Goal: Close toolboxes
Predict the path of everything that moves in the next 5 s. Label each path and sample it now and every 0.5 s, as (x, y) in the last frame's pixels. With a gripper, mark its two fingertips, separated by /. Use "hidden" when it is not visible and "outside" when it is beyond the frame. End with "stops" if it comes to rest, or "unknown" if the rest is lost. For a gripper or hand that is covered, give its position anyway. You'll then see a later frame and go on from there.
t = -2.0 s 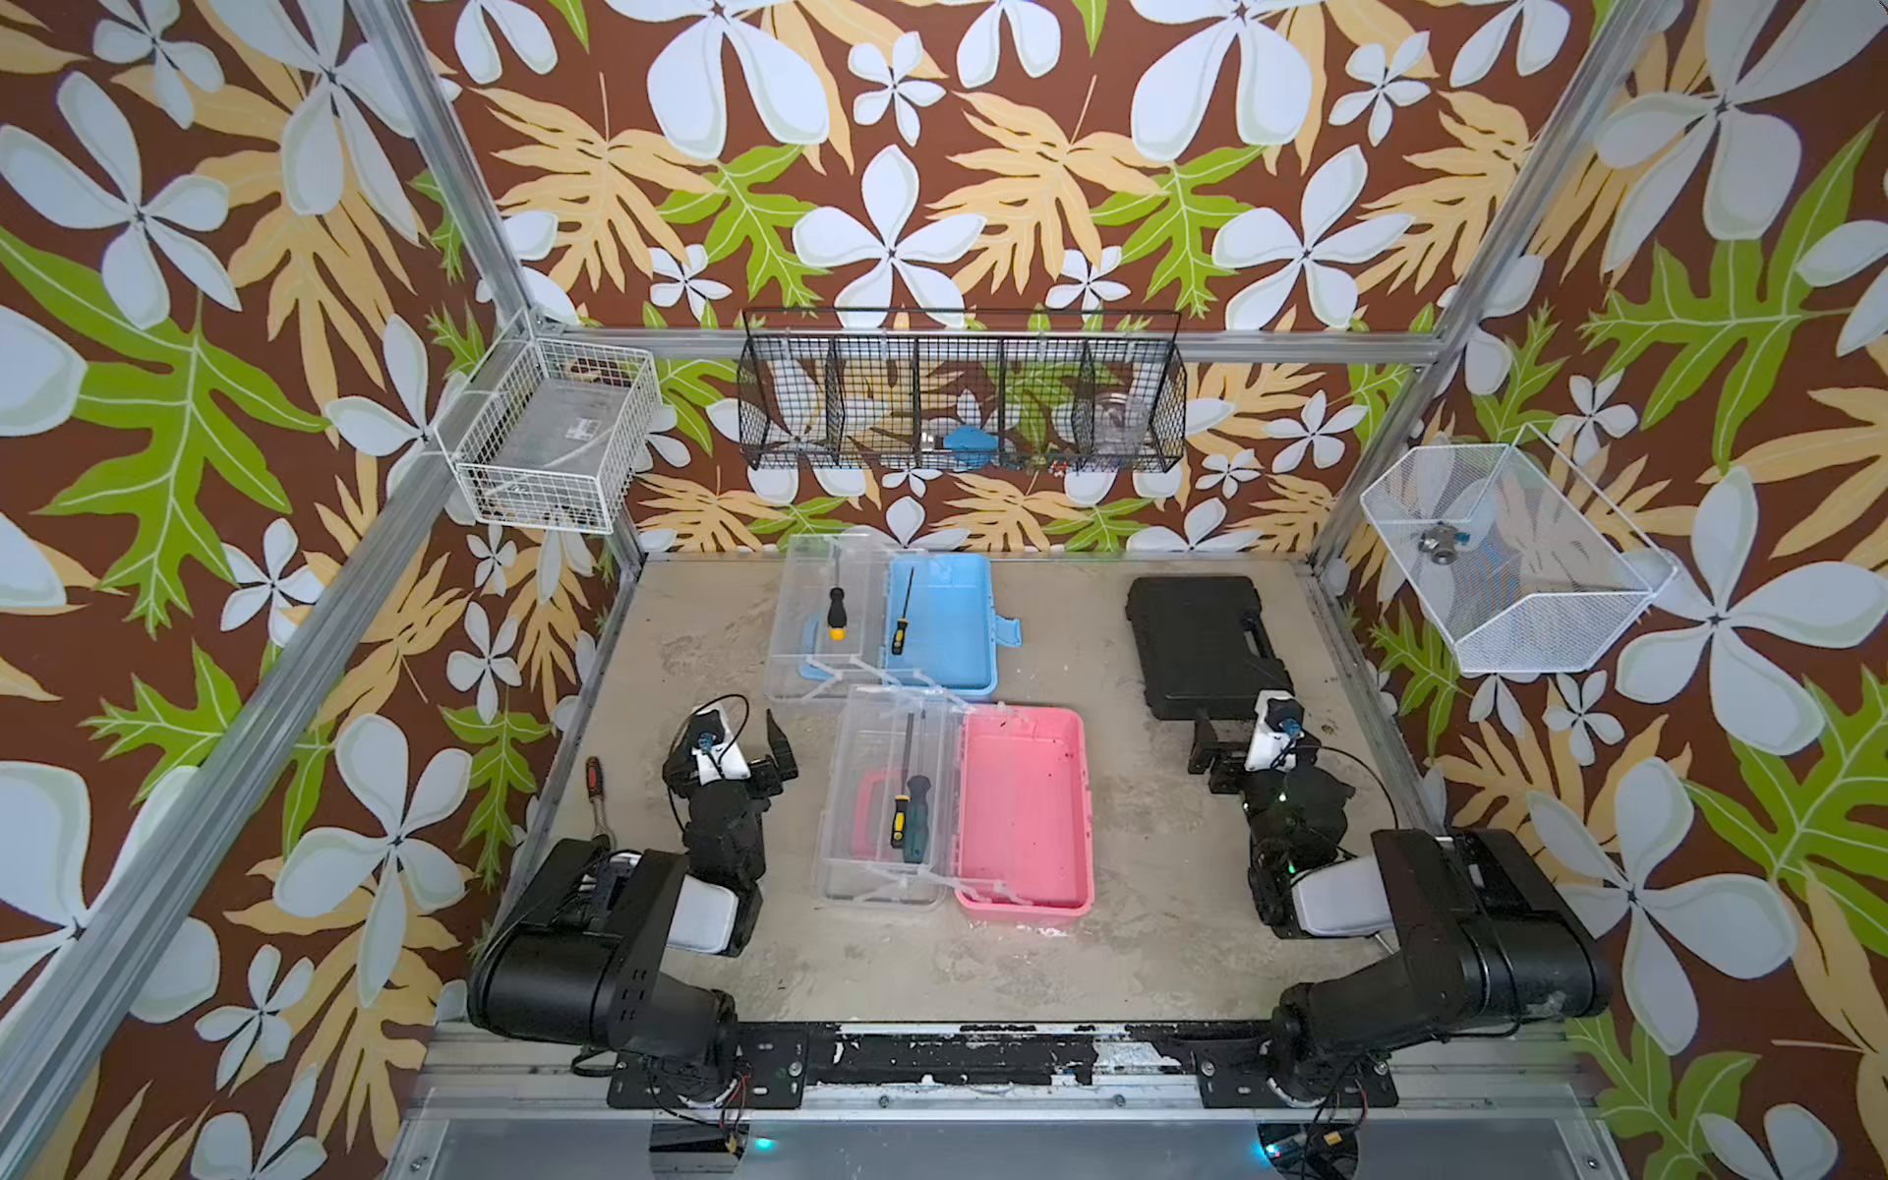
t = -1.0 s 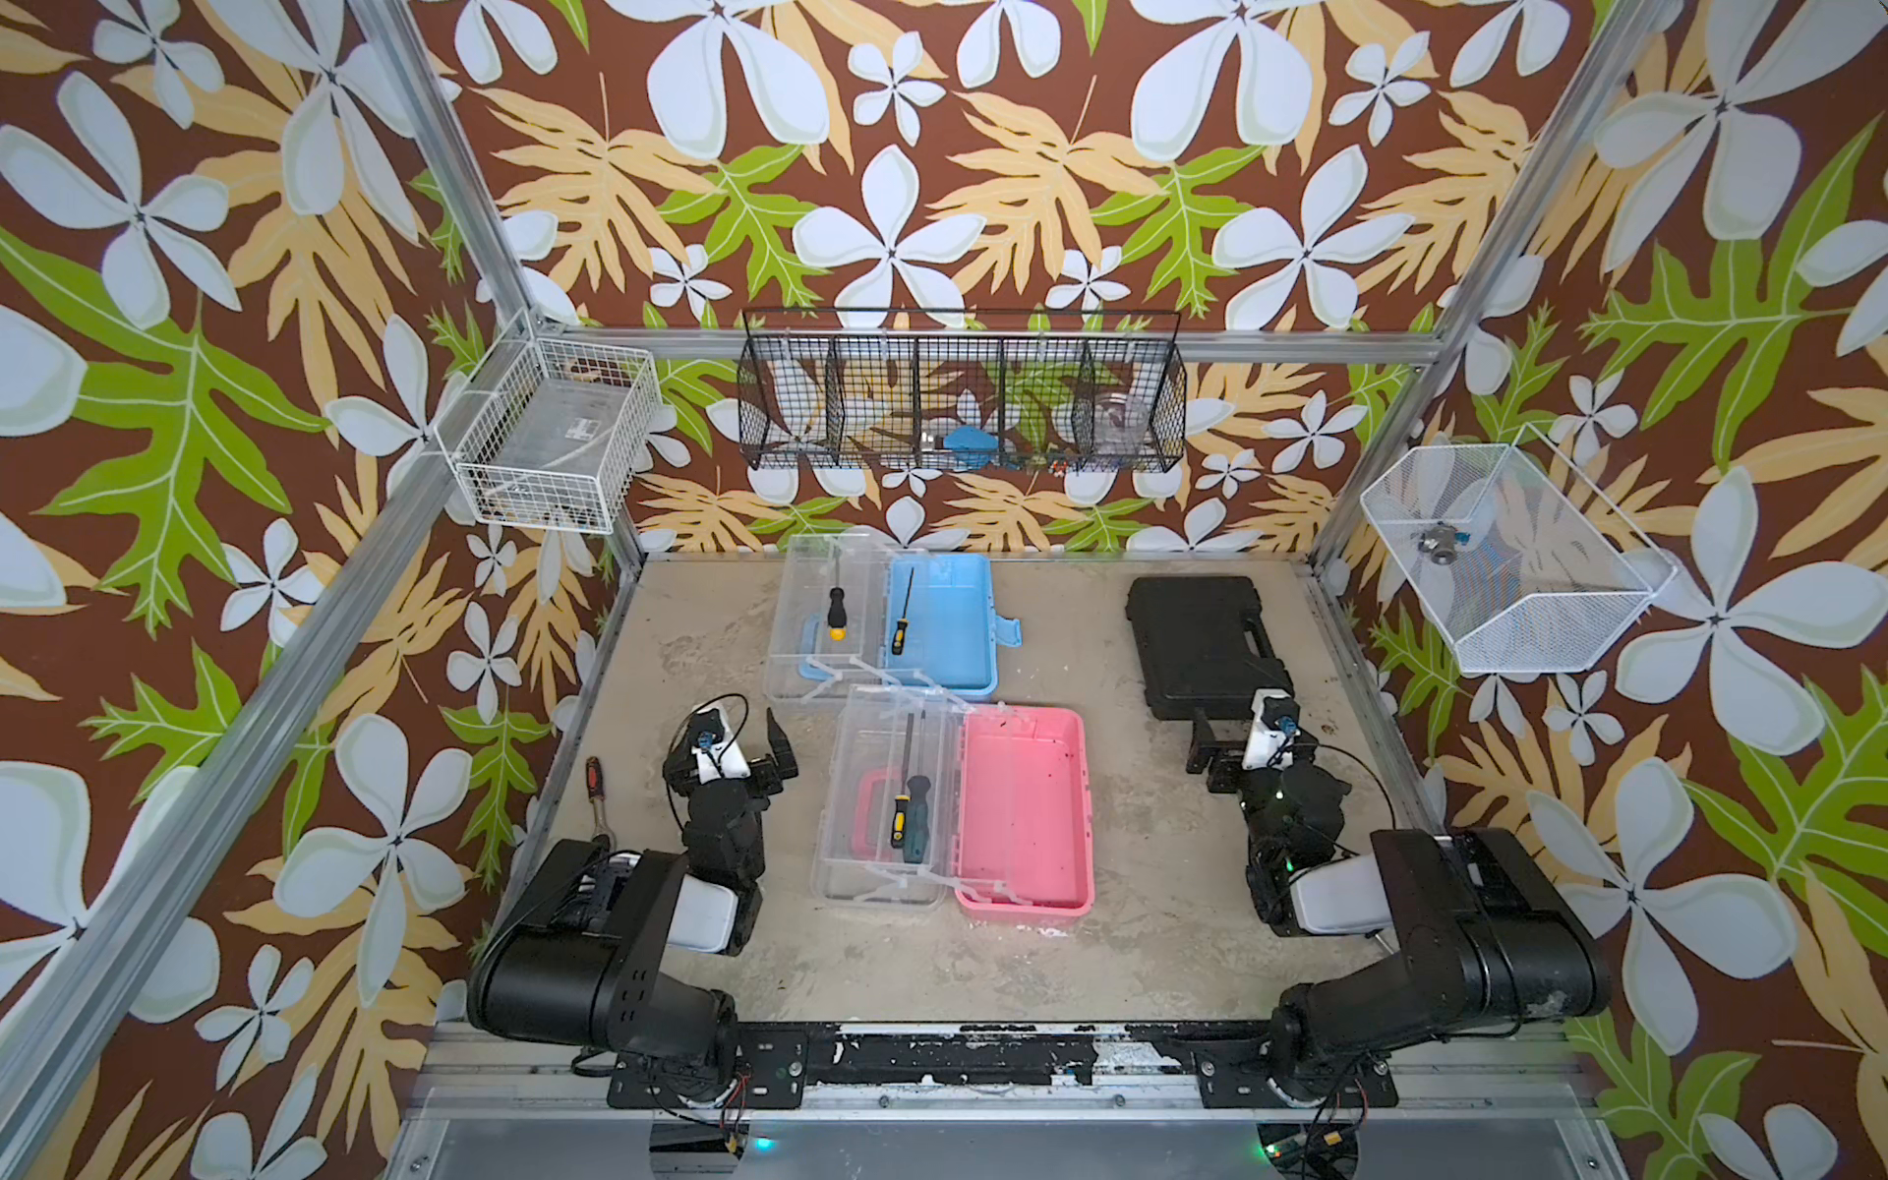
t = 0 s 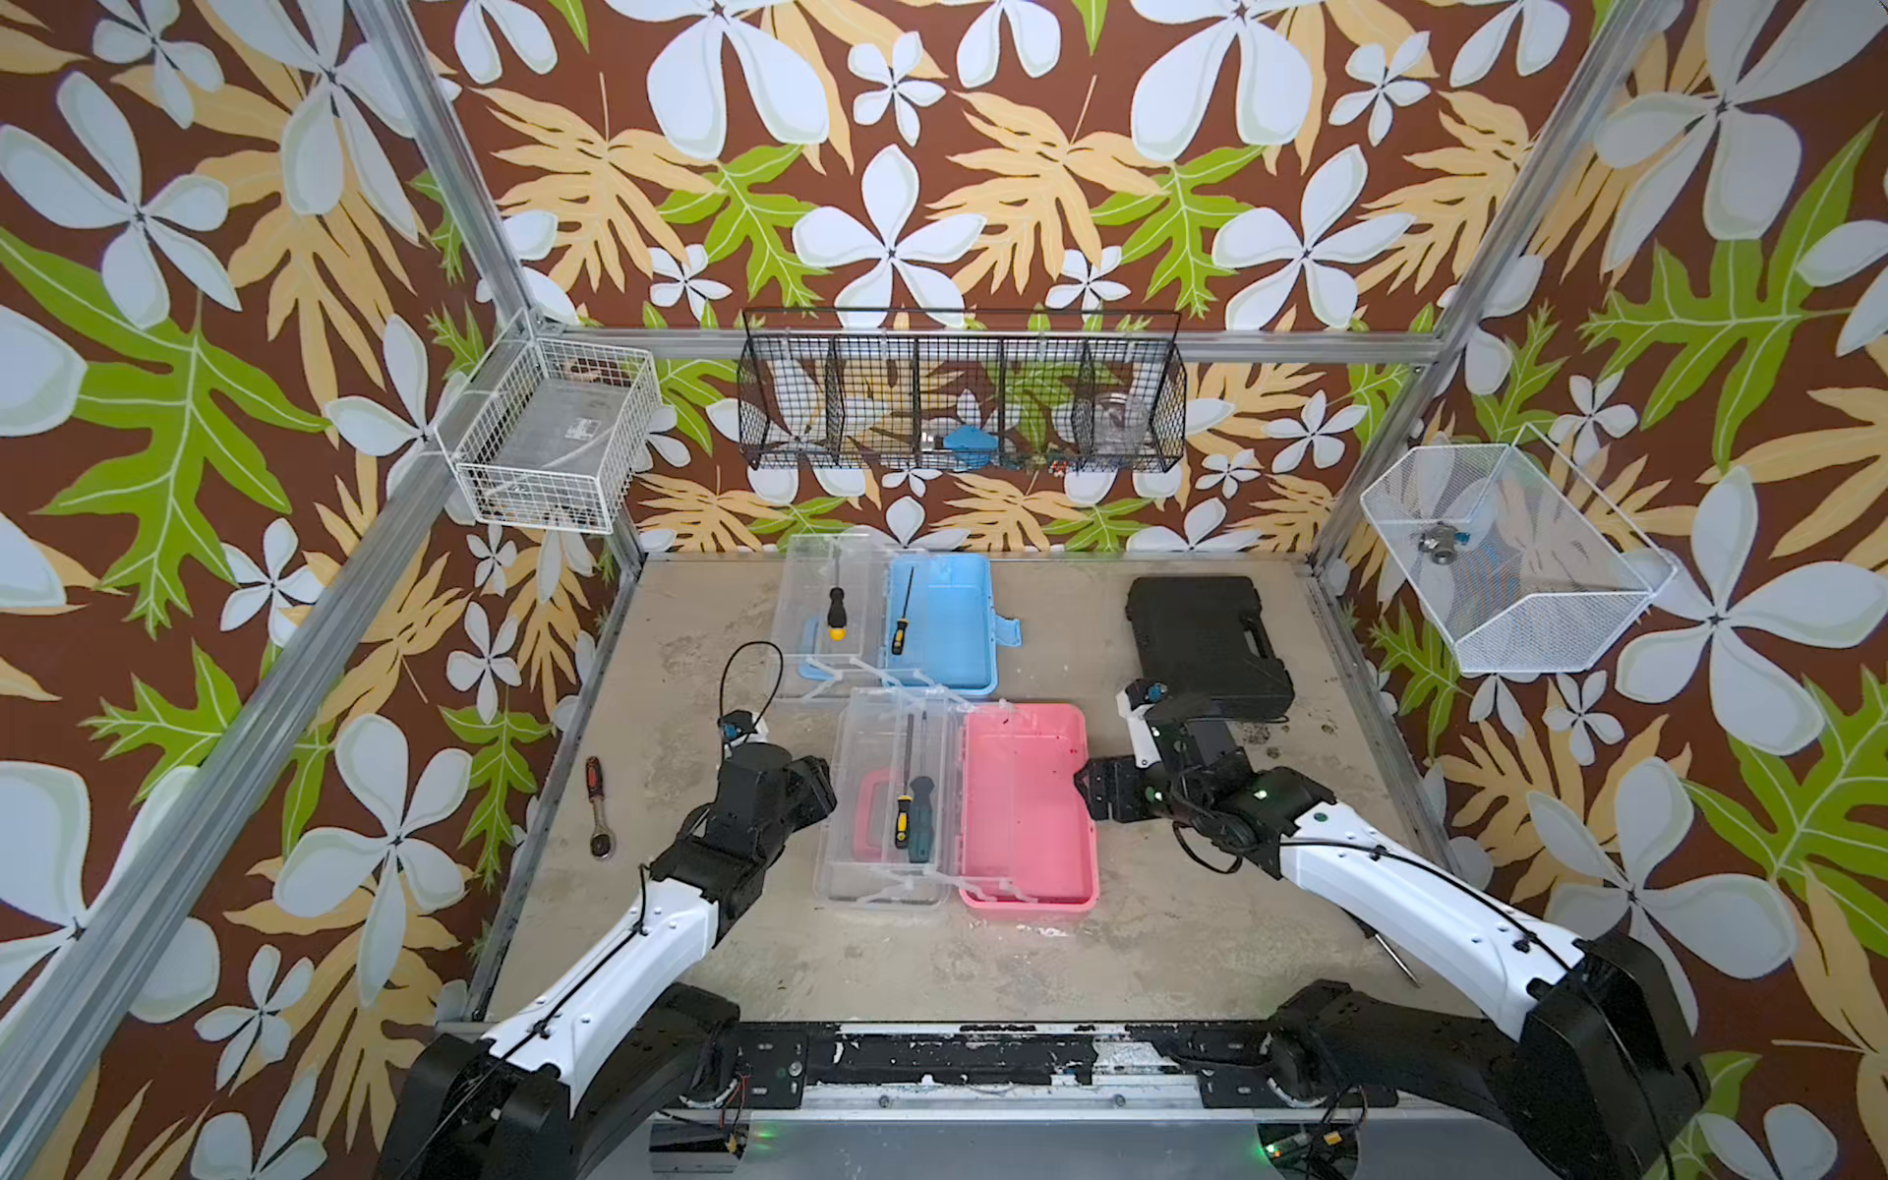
pink toolbox with clear lid: (962, 802) (976, 802) (979, 802) (981, 794) (986, 784) (991, 779) (1006, 779) (1020, 780) (1025, 781) stops
robot's left gripper: (786, 781)/(825, 763) (818, 820)/(846, 806) (835, 823)/(853, 814) (839, 813)/(844, 811) (846, 786)/(852, 784) (845, 755)/(852, 755) (865, 745)/(872, 746) (901, 727)/(909, 729) (932, 721)/(939, 723) stops
robot's right gripper: (1077, 778)/(1136, 772) (1080, 792)/(1110, 790) (1079, 790)/(1102, 789) (1083, 788)/(1095, 787) (1093, 780)/(1100, 779) (1087, 779)/(1095, 778) (1088, 777)/(1096, 776) (1088, 778)/(1096, 777) (1088, 778)/(1096, 777) (1072, 782)/(1120, 776) (1076, 781)/(1125, 782)

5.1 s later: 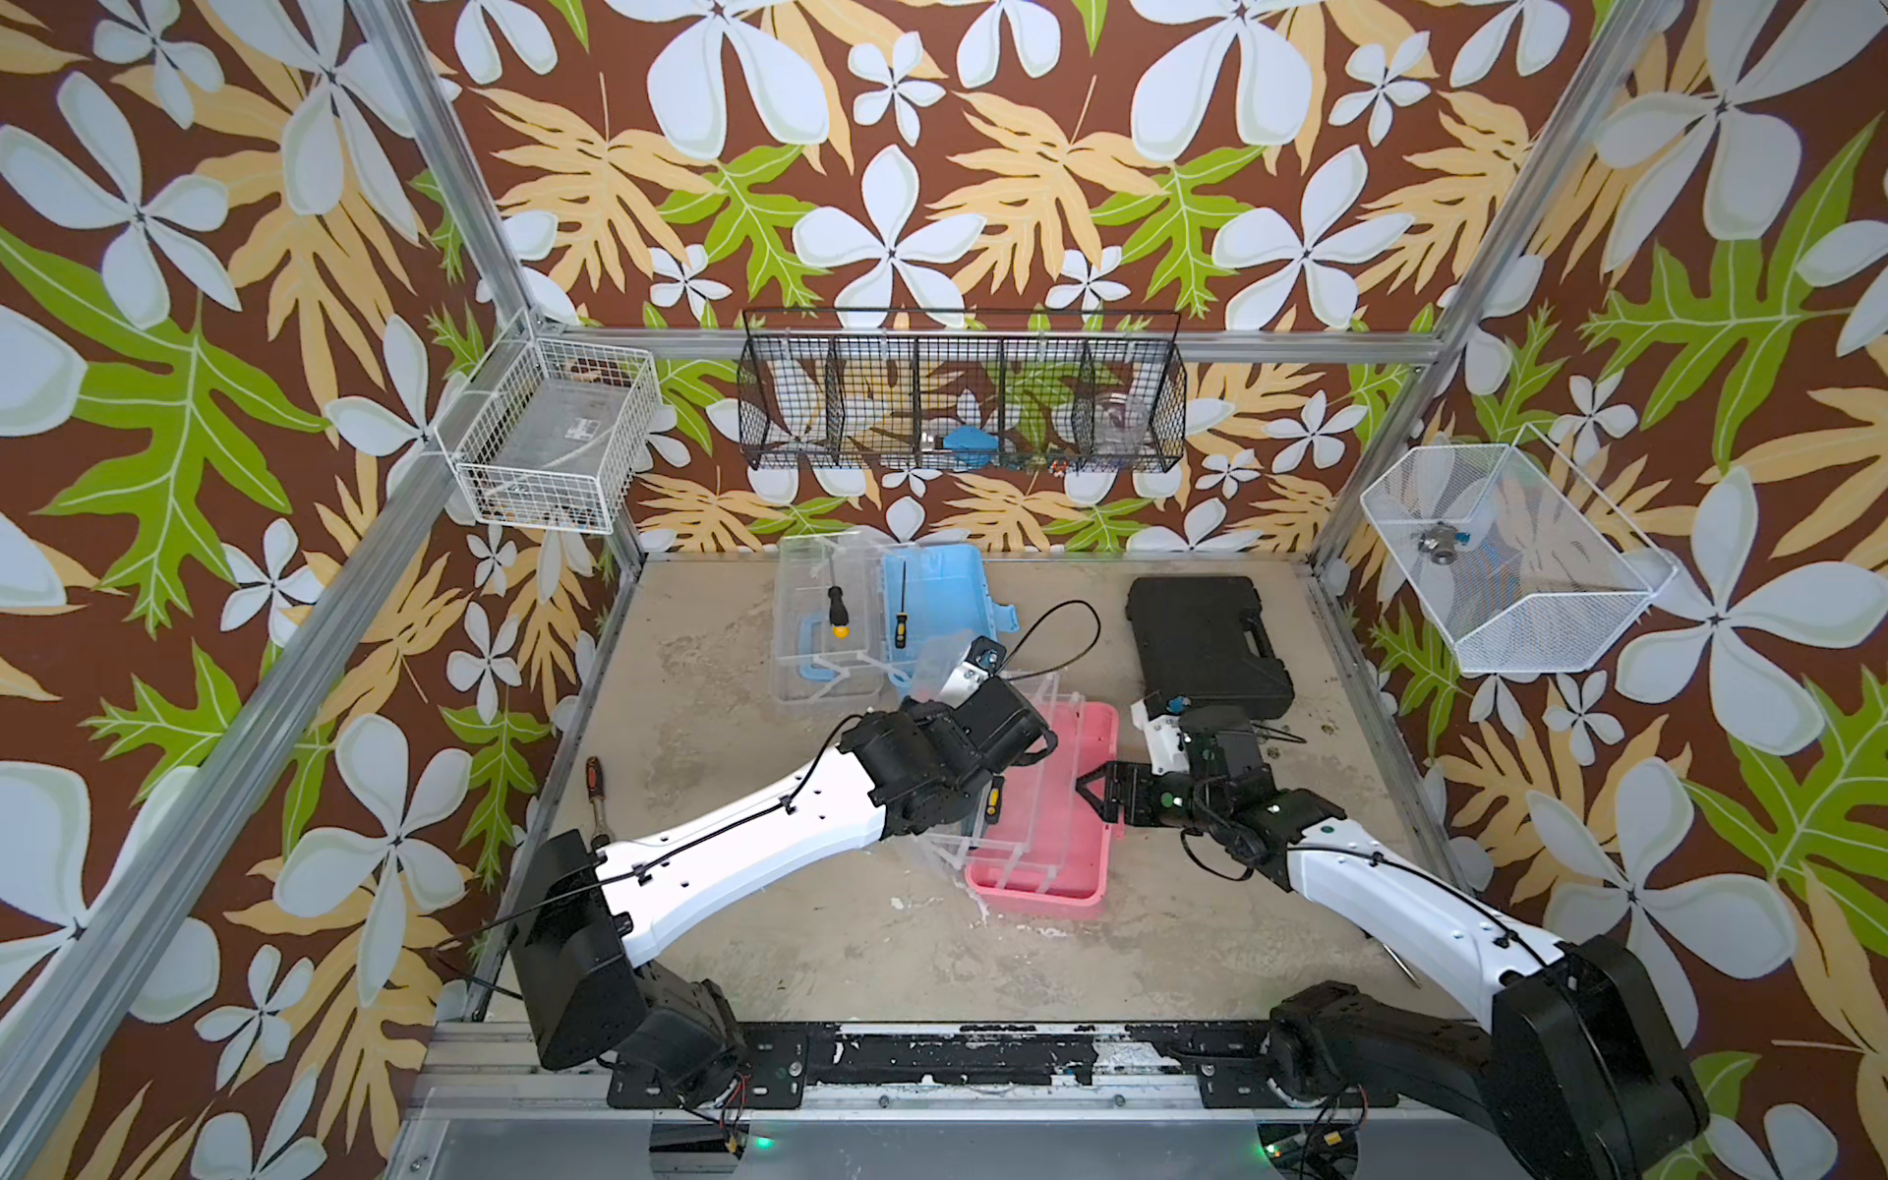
pink toolbox with clear lid: (1030, 796) (1030, 802) (1030, 802) (1033, 799) (1033, 805) (1033, 806) (1032, 809) (1023, 812) (985, 799) (971, 797) (962, 796)
robot's left gripper: (933, 716)/(938, 719) (927, 713)/(932, 716) (961, 720)/(966, 724) (1022, 738)/(1056, 757) (1067, 731)/(1143, 774) (969, 723)/(1033, 746) (985, 754)/(1047, 779) (992, 745)/(1043, 764) (919, 740)/(972, 745) stops
robot's right gripper: (1077, 784)/(1123, 787) (1088, 791)/(1111, 798) (1091, 794)/(1105, 800) (1090, 793)/(1103, 798) (1092, 792)/(1106, 797) (1120, 772)/(1145, 780) (1125, 775)/(1161, 786) (1119, 787)/(1155, 799) (1084, 815)/(1110, 823) (1061, 826)/(1078, 835) (1043, 822)/(1053, 839)

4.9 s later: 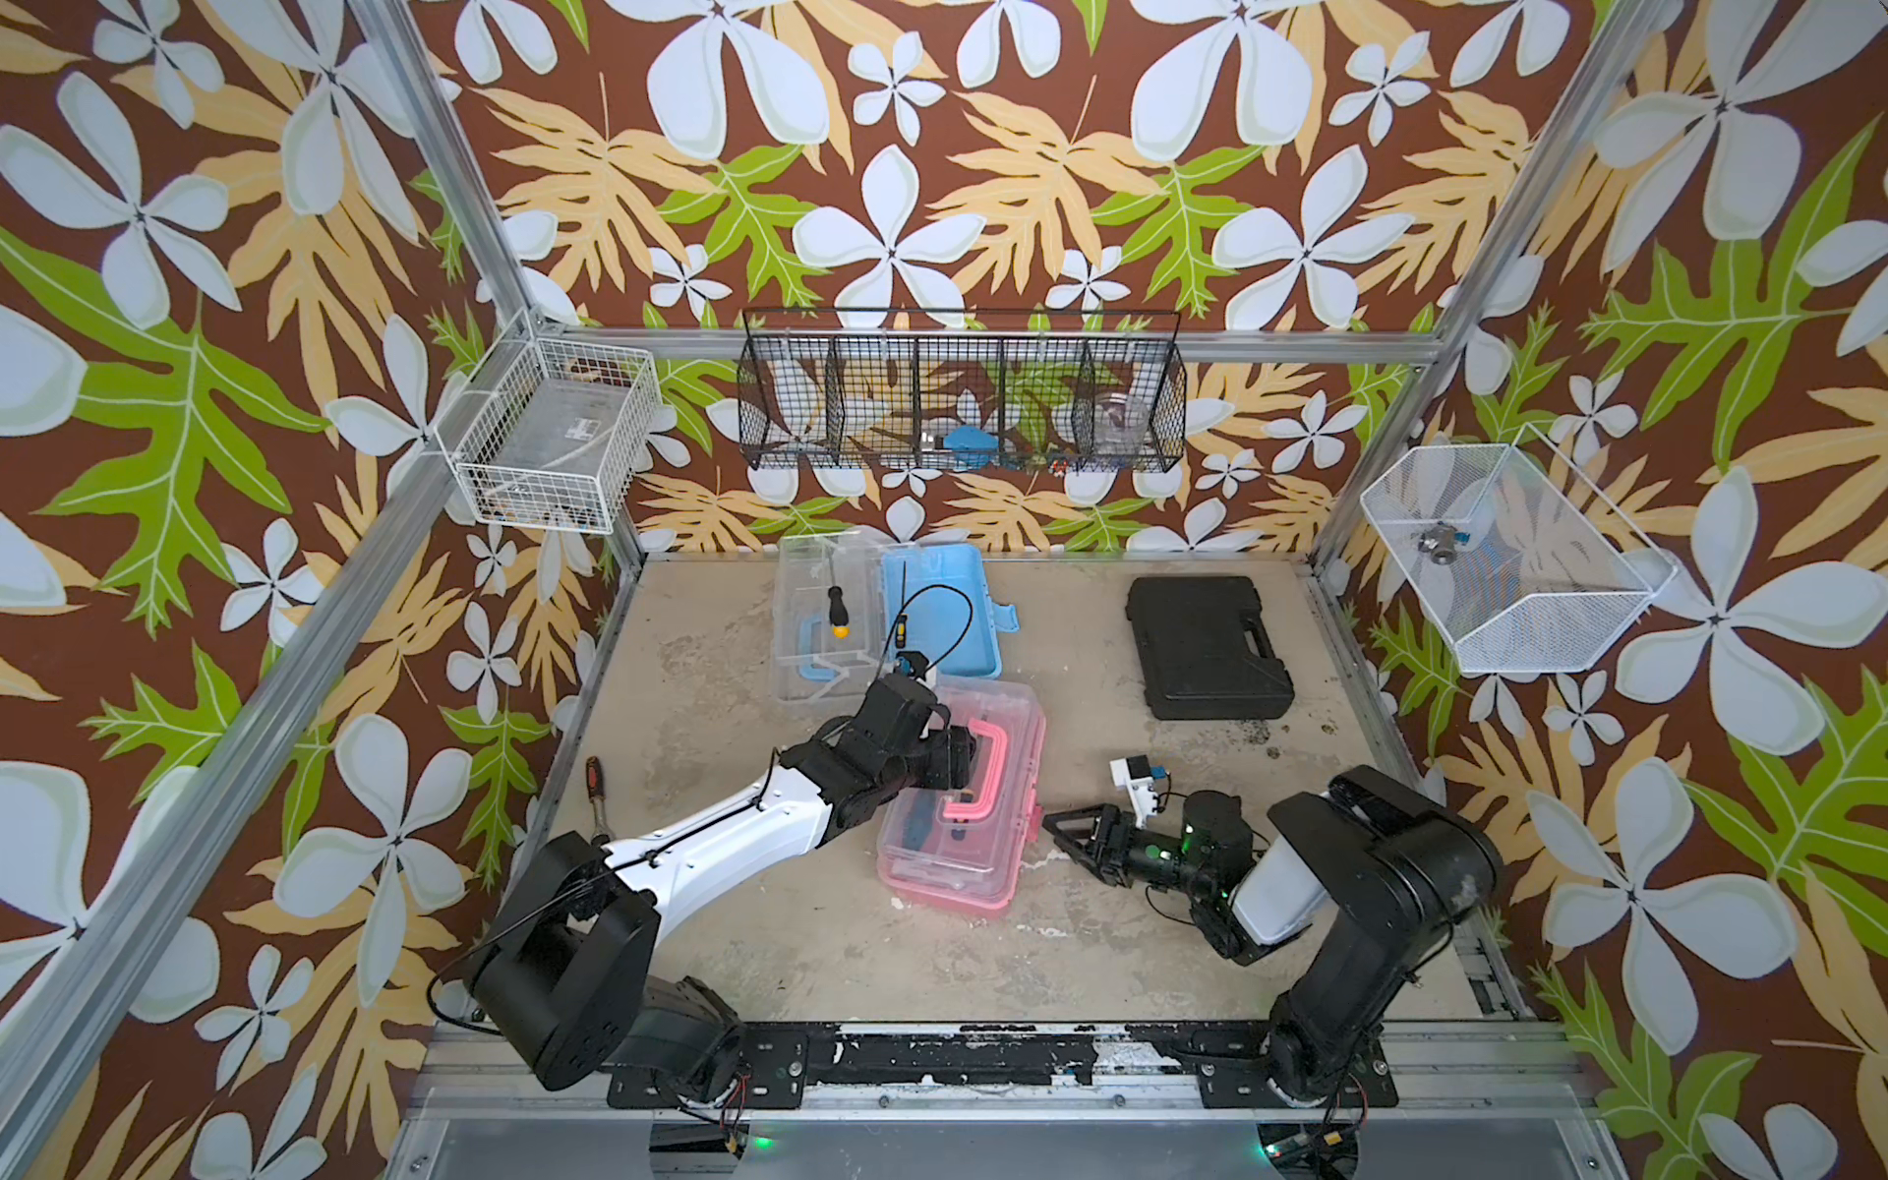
robot's right gripper: (1046, 822)/(1057, 839) (1035, 815)/(1042, 835) (1033, 806)/(1040, 821) (1048, 808)/(1054, 823) (1054, 805)/(1061, 817) (1047, 795)/(1055, 801) (1046, 802)/(1055, 808) (1041, 803)/(1048, 809) (1037, 803)/(1041, 807) (1035, 774)/(1037, 774) (1041, 772)/(1056, 780)

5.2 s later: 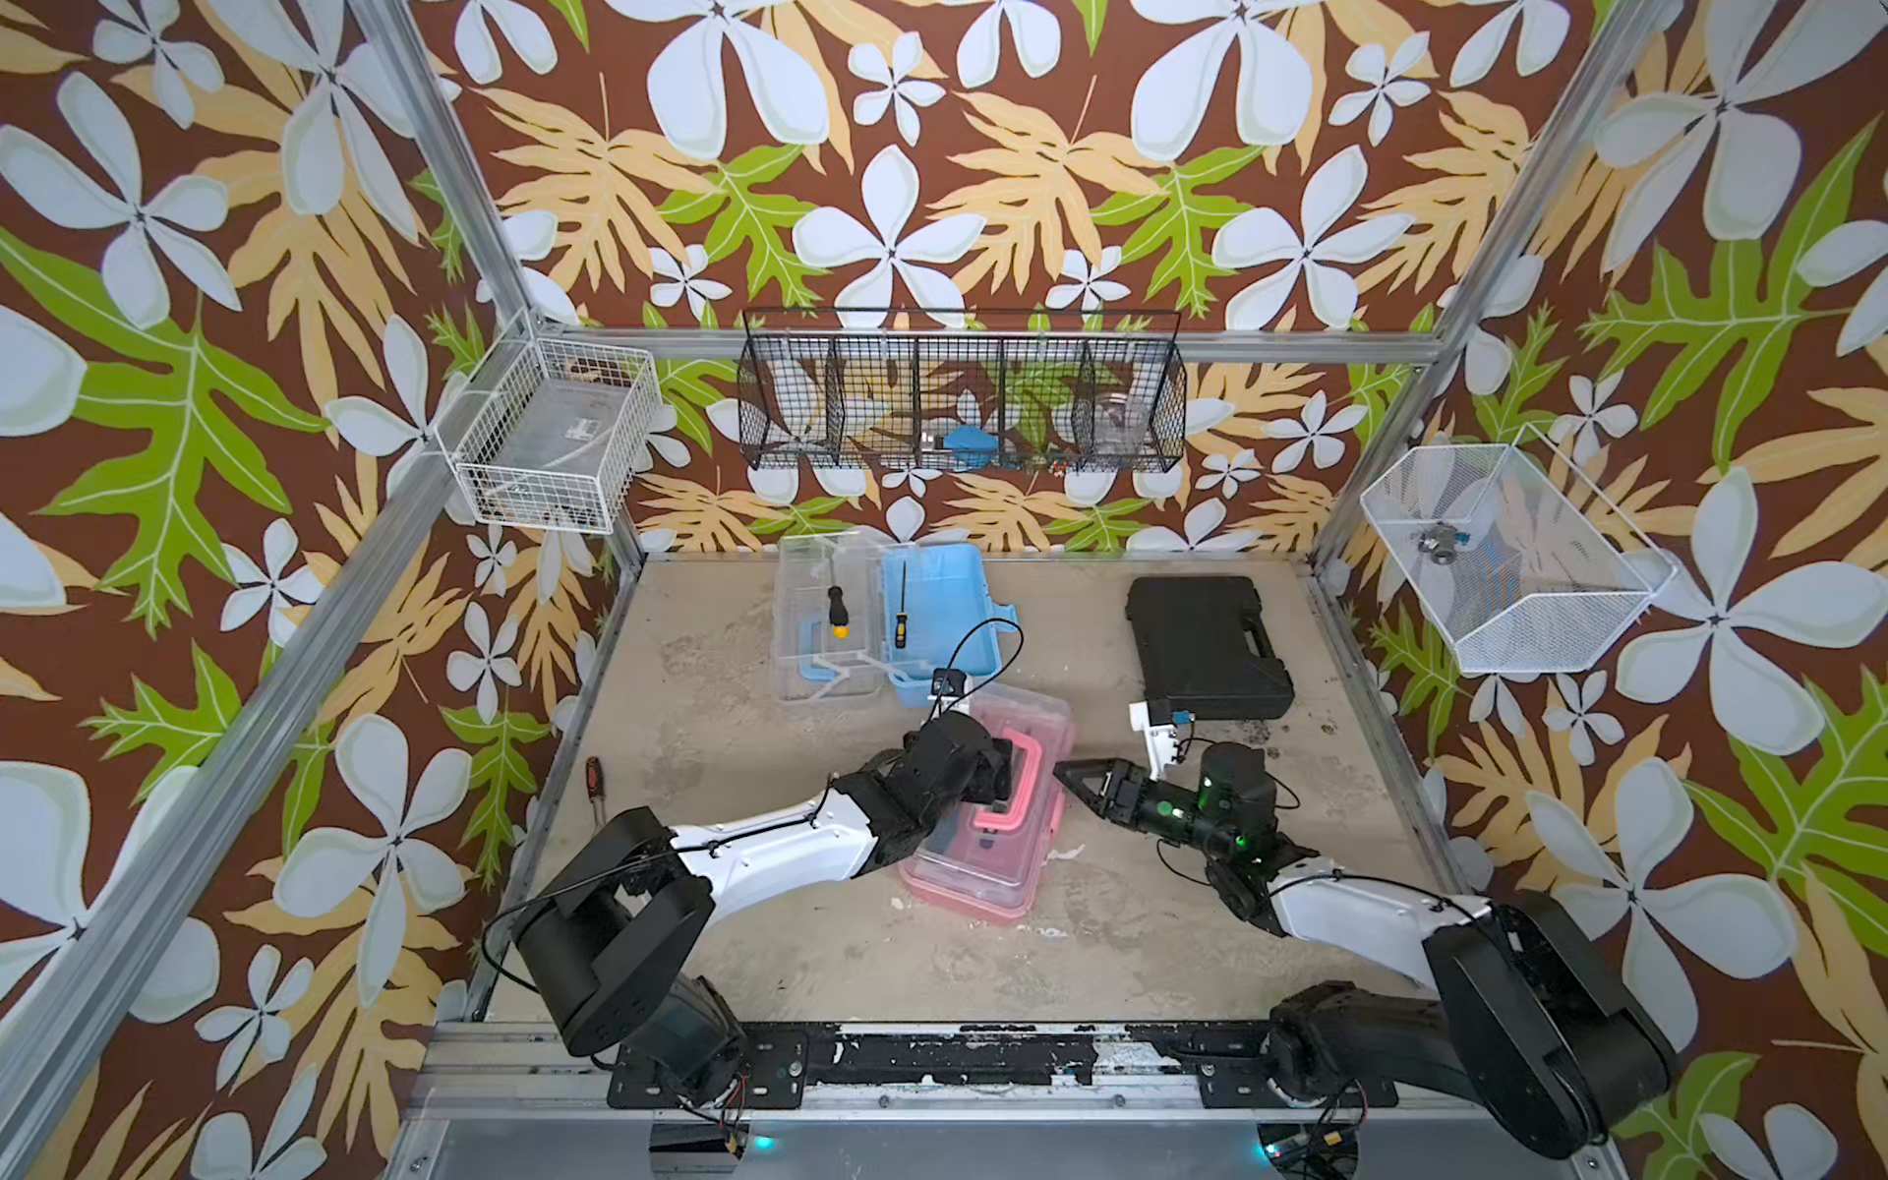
pink toolbox with clear lid: (985, 802) (985, 802) (988, 804) (993, 802) (996, 798) (1010, 805) (1022, 811) stops
robot's left gripper: (949, 751)/(1007, 757) (950, 750)/(1007, 756) (951, 753)/(1008, 759) (955, 753)/(1013, 759) (958, 750)/(1017, 755) (977, 753)/(1035, 760) stops
robot's right gripper: (1055, 770)/(1070, 777) (1078, 813)/(1086, 818) (1061, 815)/(1067, 818) (1057, 804)/(1061, 807) (1061, 772)/(1064, 774) (1090, 777)/(1112, 788) (1089, 818)/(1102, 832) (1090, 816)/(1100, 823) (1107, 817)/(1115, 823) stops

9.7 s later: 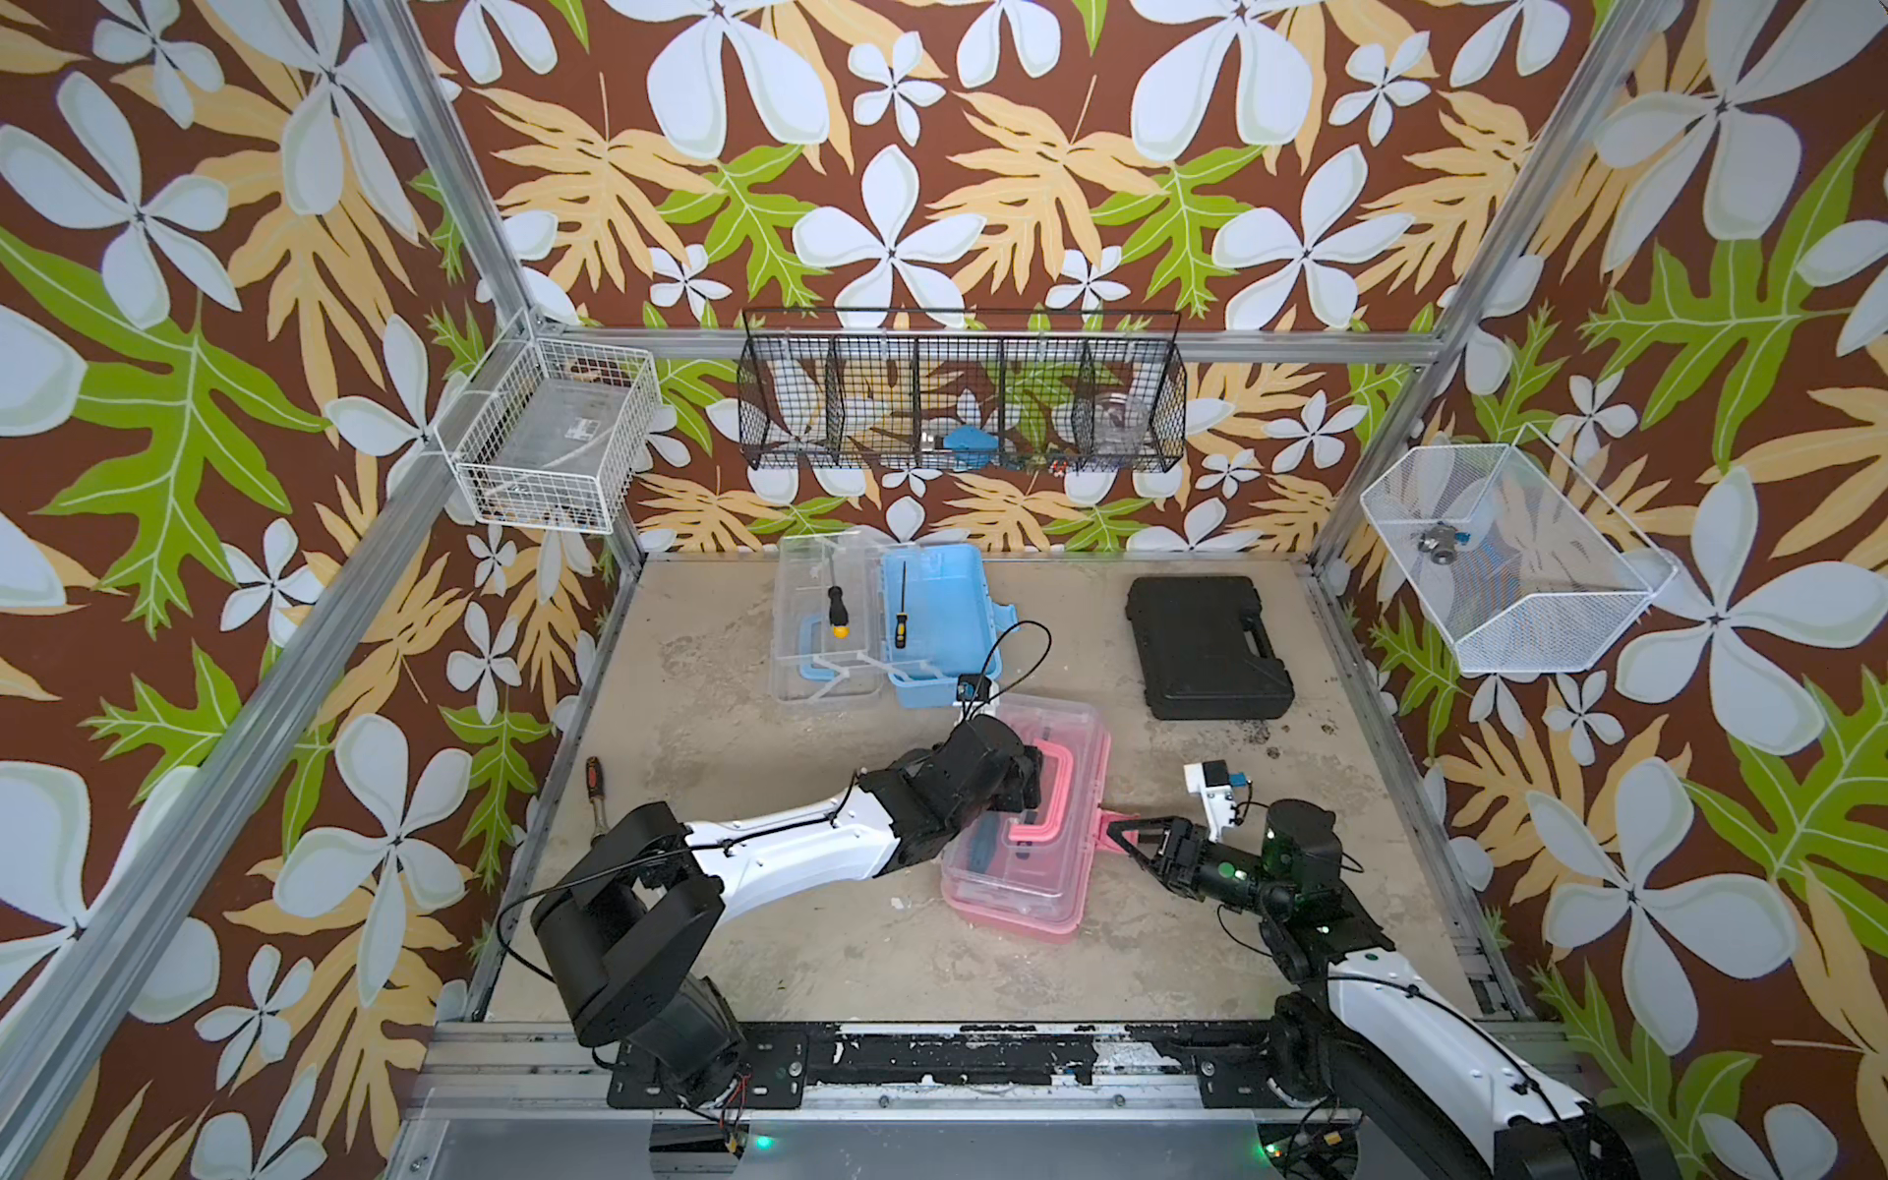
robot's right gripper: (1110, 829)/(1121, 841) (1106, 823)/(1119, 834) (1103, 826)/(1116, 837) (1096, 823)/(1108, 832) (1093, 813)/(1104, 821) (1092, 826)/(1104, 835) (1091, 839)/(1102, 849) (1089, 837)/(1098, 847) (1083, 829)/(1086, 843) (1091, 811)/(1092, 826) (1103, 750)/(1136, 757)

